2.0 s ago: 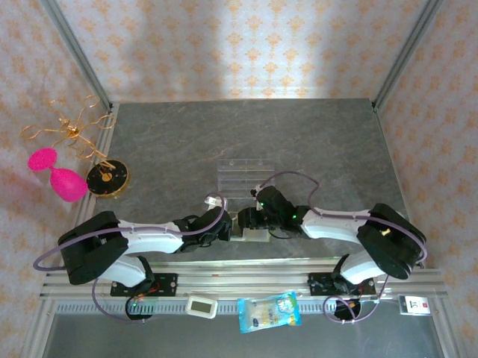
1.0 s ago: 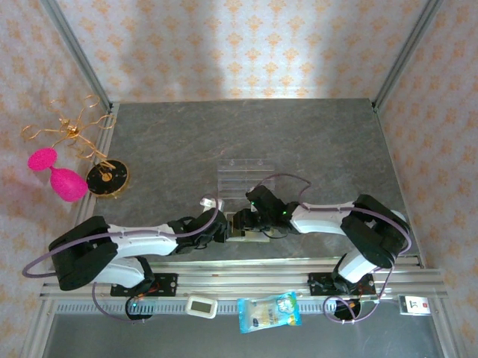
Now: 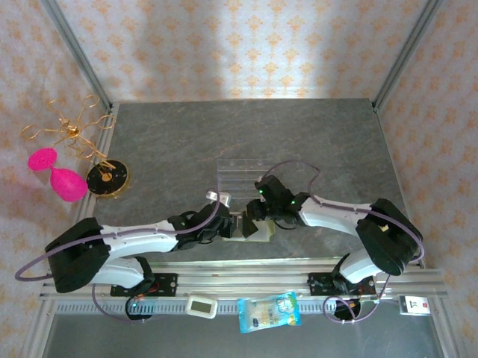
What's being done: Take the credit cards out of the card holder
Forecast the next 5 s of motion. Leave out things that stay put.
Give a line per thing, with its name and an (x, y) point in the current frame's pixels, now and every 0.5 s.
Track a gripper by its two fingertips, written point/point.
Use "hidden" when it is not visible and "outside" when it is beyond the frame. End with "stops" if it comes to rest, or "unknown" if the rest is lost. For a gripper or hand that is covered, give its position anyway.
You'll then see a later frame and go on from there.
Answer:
black credit card: (248, 225) (249, 224) (250, 222) (257, 215) (244, 178) (232, 157) (229, 156) (230, 156) (232, 158) stops
robot's left gripper: (230, 218)/(235, 219) (237, 223)/(237, 223) (239, 223)/(239, 223) (237, 223)/(237, 223) (225, 203)/(237, 204) (201, 197)/(224, 196) (189, 193)/(214, 192) (183, 191)/(209, 189) (182, 191)/(208, 189) (183, 191)/(210, 189) (180, 192)/(205, 189)
robot's right gripper: (249, 211)/(256, 210) (249, 217)/(256, 215) (250, 220)/(252, 220) (262, 210)/(262, 210) (250, 176)/(250, 176) (230, 147)/(230, 147) (226, 147)/(226, 147) (229, 154)/(229, 154) (231, 156)/(231, 156) (226, 154)/(228, 146) (224, 161)/(233, 155)

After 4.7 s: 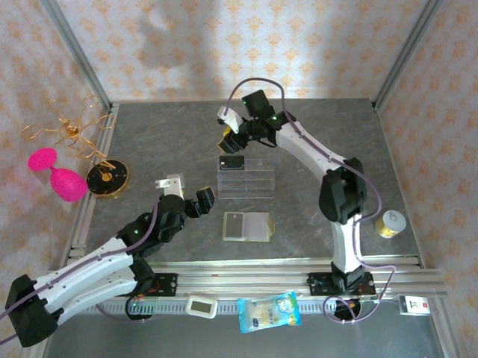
robot's left gripper: (182, 190)/(208, 188) (181, 198)/(204, 194) (185, 203)/(207, 199) (192, 206)/(210, 203) (204, 215)/(215, 214) (202, 212)/(214, 210) (216, 221)/(217, 221) (230, 223)/(234, 224) (247, 221)/(253, 222) (224, 223)/(227, 223) (226, 222)/(227, 222)
robot's right gripper: (220, 146)/(224, 137) (230, 194)/(240, 190) (229, 226)/(240, 221) (232, 224)/(233, 223) (228, 222)/(233, 220) (229, 227)/(231, 225) (230, 224)/(230, 224) (237, 218)/(244, 217) (258, 211)/(265, 210) (239, 218)/(241, 218) (239, 225)/(243, 225)

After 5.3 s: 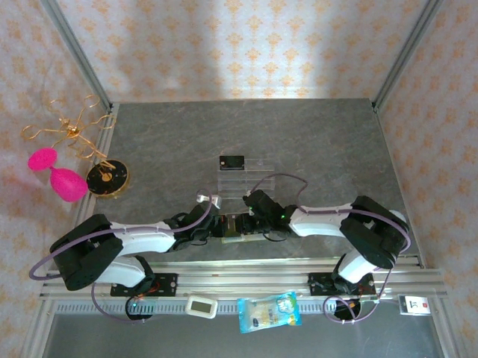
black credit card: (232, 225) (233, 225) (233, 225) (232, 225) (232, 225) (236, 226) (241, 227) (247, 218) (242, 187) (230, 138) (227, 142)
robot's left gripper: (226, 222)/(227, 222) (227, 222)/(227, 222) (227, 222)/(227, 222) (227, 222)/(227, 222) (227, 222)/(227, 222) (226, 223)/(226, 223) (226, 223)/(226, 223) (228, 223)/(230, 223) (220, 214)/(232, 215) (202, 209)/(225, 208) (184, 195)/(210, 192)
robot's right gripper: (237, 225)/(242, 225) (243, 218)/(245, 218) (242, 221)/(244, 221) (239, 221)/(242, 222) (237, 221)/(241, 222) (242, 221)/(242, 221) (250, 222)/(250, 222) (255, 216)/(255, 216) (246, 180)/(246, 180) (233, 131)/(233, 131) (227, 138)/(227, 138)

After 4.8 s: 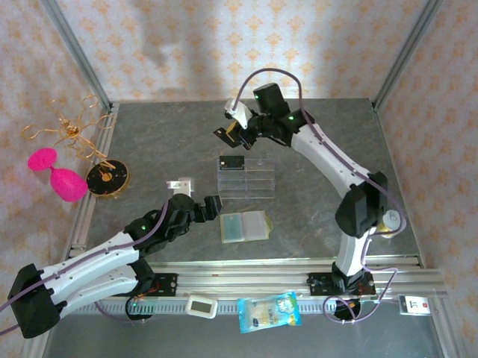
black credit card: (225, 138) (229, 148) (232, 153) (233, 156) (232, 159) stops
robot's left gripper: (191, 198)/(216, 197) (177, 191)/(203, 188) (175, 191)/(202, 187) (174, 191)/(201, 186) (175, 192)/(202, 188) (176, 194)/(201, 188) (180, 204)/(202, 198) (187, 212)/(206, 206) (203, 216)/(212, 214) (223, 225)/(225, 225) (248, 227)/(251, 228)
robot's right gripper: (228, 134)/(228, 134) (229, 145)/(229, 145) (232, 149)/(232, 149) (233, 152)/(233, 152) (228, 157)/(229, 150) (213, 145)/(219, 137) (224, 214)/(234, 208) (226, 228)/(236, 222) (228, 222)/(228, 222) (229, 217)/(237, 215) (252, 207)/(261, 207)

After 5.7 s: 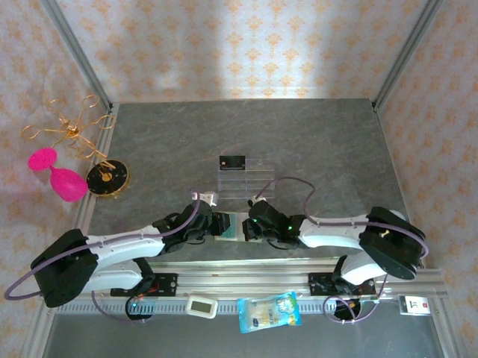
robot's right gripper: (245, 225)/(245, 225) (244, 223)/(249, 222) (235, 218)/(240, 217) (239, 220)/(244, 219) (231, 225)/(237, 225) (228, 225)/(234, 226) (228, 224)/(236, 224) (227, 213)/(235, 215) (225, 213)/(235, 215) (224, 216)/(235, 220) (223, 217)/(234, 221)

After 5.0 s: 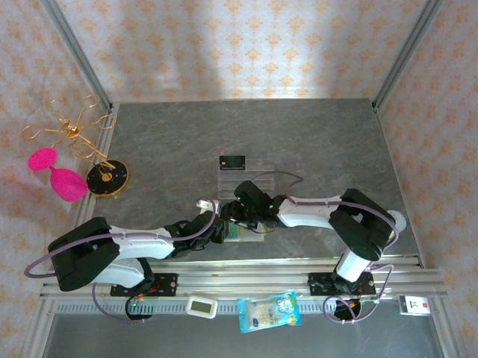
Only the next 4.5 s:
teal credit card: (231, 226) (237, 226) (237, 226) (237, 226) (240, 224) (244, 213) (239, 177) (238, 146) (236, 156) (233, 162)
robot's left gripper: (220, 224)/(227, 225) (217, 224)/(228, 225) (223, 219)/(228, 220) (229, 225)/(229, 225) (232, 224)/(232, 224) (229, 223)/(232, 224) (209, 203)/(232, 203) (189, 196)/(215, 194) (179, 190)/(206, 186) (178, 190)/(205, 186)
robot's right gripper: (223, 217)/(234, 221) (230, 216)/(242, 220) (236, 209)/(242, 209) (242, 221)/(248, 220) (243, 222)/(245, 222) (251, 209)/(251, 209) (243, 165)/(243, 165) (241, 143)/(241, 143) (241, 157)/(241, 157) (230, 163)/(230, 163)

